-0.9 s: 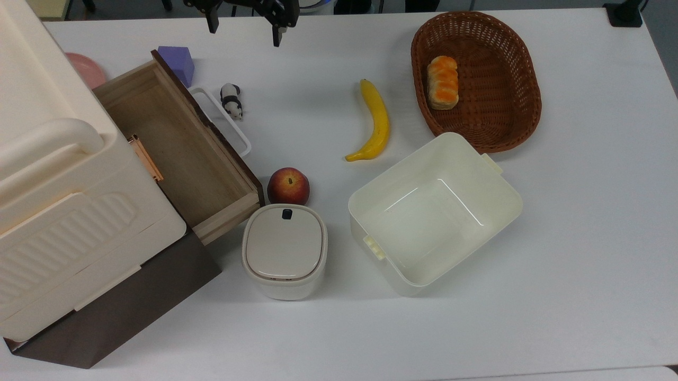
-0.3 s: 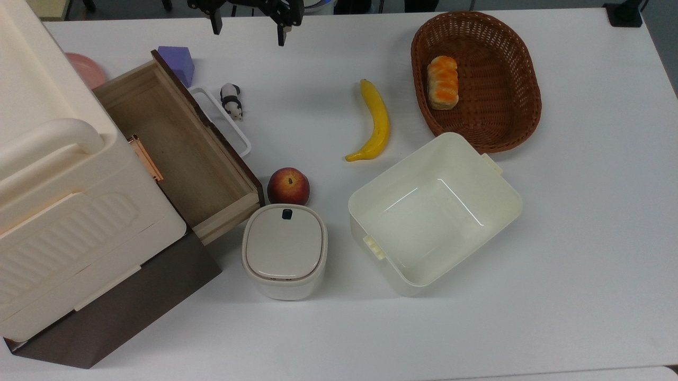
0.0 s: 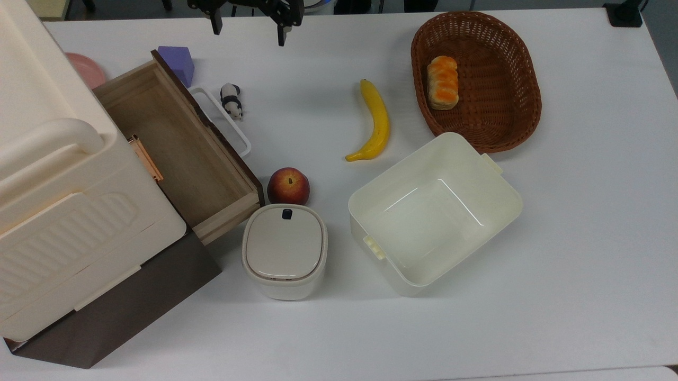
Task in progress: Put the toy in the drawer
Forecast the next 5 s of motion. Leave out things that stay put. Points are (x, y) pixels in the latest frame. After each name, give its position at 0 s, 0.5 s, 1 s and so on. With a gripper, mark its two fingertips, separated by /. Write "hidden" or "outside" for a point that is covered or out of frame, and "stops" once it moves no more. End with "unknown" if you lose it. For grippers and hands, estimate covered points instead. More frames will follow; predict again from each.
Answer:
gripper: (220, 31)/(279, 41) (230, 26)/(286, 36) (223, 35)/(274, 48) (209, 50)/(258, 63) (216, 76)/(263, 88) (217, 93)/(262, 104) (197, 88)/(240, 102) (204, 88)/(246, 100) (211, 91)/(252, 102) (214, 96)/(251, 107) (225, 102)/(244, 107)

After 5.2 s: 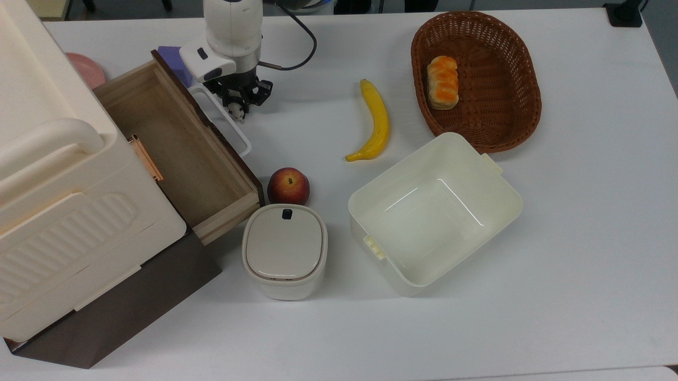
black and white panda toy: (234, 103) (267, 114) (277, 112) (253, 107) (188, 98) (152, 100) (150, 107) (159, 133) (162, 147) stops
gripper: (228, 104)/(247, 109) (260, 117)/(280, 122) (266, 118)/(289, 123) (257, 112)/(282, 117) (177, 102)/(200, 109) (136, 99)/(158, 106) (143, 112)/(164, 120) (130, 104)/(174, 119) (182, 87)/(234, 99) (251, 45)/(309, 53) (259, 35)/(317, 41)

